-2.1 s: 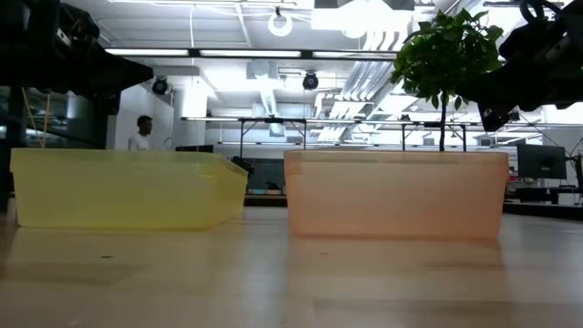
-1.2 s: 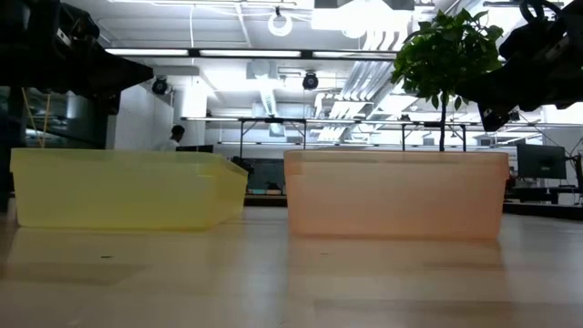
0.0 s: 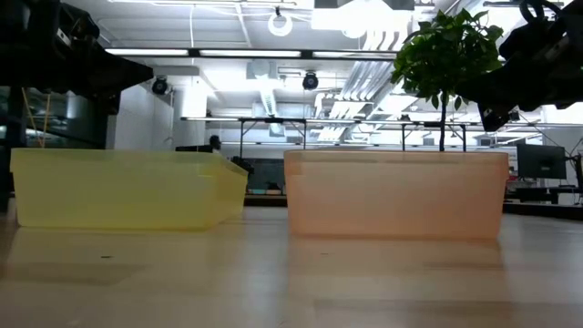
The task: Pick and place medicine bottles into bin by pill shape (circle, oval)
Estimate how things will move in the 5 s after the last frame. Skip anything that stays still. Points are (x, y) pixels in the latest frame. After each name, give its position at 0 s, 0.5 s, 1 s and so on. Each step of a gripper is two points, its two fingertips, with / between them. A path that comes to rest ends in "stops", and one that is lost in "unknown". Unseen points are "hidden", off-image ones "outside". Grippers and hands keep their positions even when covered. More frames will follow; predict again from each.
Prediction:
robot's right gripper: (454, 93)/(454, 93) (445, 76)/(445, 76) (430, 64)/(432, 69) (451, 117)/(473, 122) (463, 161)/(489, 160) (466, 182)/(490, 177) (469, 191)/(487, 187) (487, 186)/(500, 184) (407, 94)/(415, 105) (384, 154)/(390, 155) (372, 177)/(379, 174)

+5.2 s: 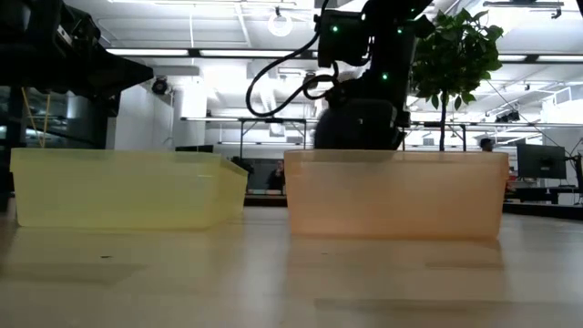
robot's left gripper: (154, 74)/(154, 73) (154, 74)/(154, 73) (154, 74)/(154, 73) (154, 66)/(154, 66) (156, 74)/(156, 73) (143, 84)/(156, 79) (146, 128)/(168, 132) (139, 165)/(164, 168) (138, 175)/(164, 178) (138, 181)/(159, 184) (151, 167)/(166, 169)
robot's right gripper: (371, 176)/(378, 174) (369, 176)/(379, 174) (372, 114)/(380, 113) (362, 57)/(366, 71) stops

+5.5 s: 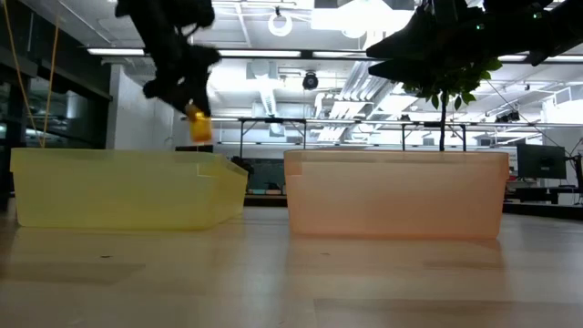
amber pill bottle: (199, 122) (262, 130) (313, 136) hidden hidden hidden hidden hidden hidden hidden hidden
robot's left gripper: (195, 116)/(206, 111) (261, 101)/(269, 92) (311, 143)/(319, 142) (307, 174)/(314, 177) (306, 168)/(316, 172) (286, 114)/(297, 112) (234, 32)/(235, 11) (194, 33)/(193, 12) stops
robot's right gripper: (365, 54)/(368, 71) (365, 52)/(368, 69) (365, 50)/(367, 67) (365, 49)/(367, 66) (365, 49)/(367, 66) (364, 49)/(367, 66) (364, 49)/(367, 66) (364, 49)/(367, 66) (386, 106)/(407, 112) (387, 148)/(410, 148) (390, 165)/(413, 166)

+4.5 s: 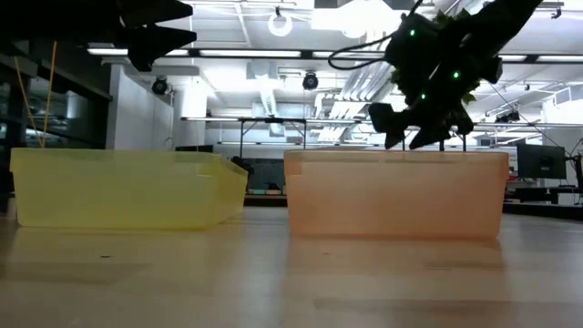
amber pill bottle: hidden hidden hidden hidden hidden hidden hidden (386, 153) (369, 137) (353, 143) (349, 159)
robot's right gripper: (387, 148)/(410, 148) (390, 165)/(413, 166) (389, 168)/(413, 169) (388, 168)/(421, 167) (396, 173)/(430, 173) (399, 187)/(433, 187) (403, 187)/(426, 187) (394, 172)/(411, 173) (352, 107)/(360, 117) (334, 139)/(342, 145) (336, 150)/(344, 154)

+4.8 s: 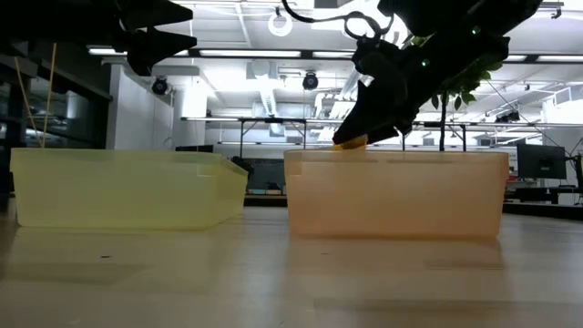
pale blue translucent pill bottle: hidden hidden hidden hidden hidden hidden hidden hidden (372, 117) (320, 113) (235, 143)
robot's left gripper: (195, 39)/(193, 17) (195, 39)/(193, 17) (195, 37)/(192, 15) (195, 38)/(192, 16) (195, 39)/(192, 18) (195, 39)/(192, 17) (195, 39)/(192, 17) (195, 44)/(194, 24) (191, 52)/(196, 36) stops
robot's right gripper: (334, 142)/(342, 148) (333, 167)/(343, 170) (330, 169)/(345, 175) (326, 120)/(342, 125) (417, 144)/(446, 144) (438, 173)/(470, 173) (444, 190)/(471, 190) (449, 189)/(464, 188) (397, 132)/(405, 135) (325, 96)/(330, 102) (204, 106)/(211, 111)

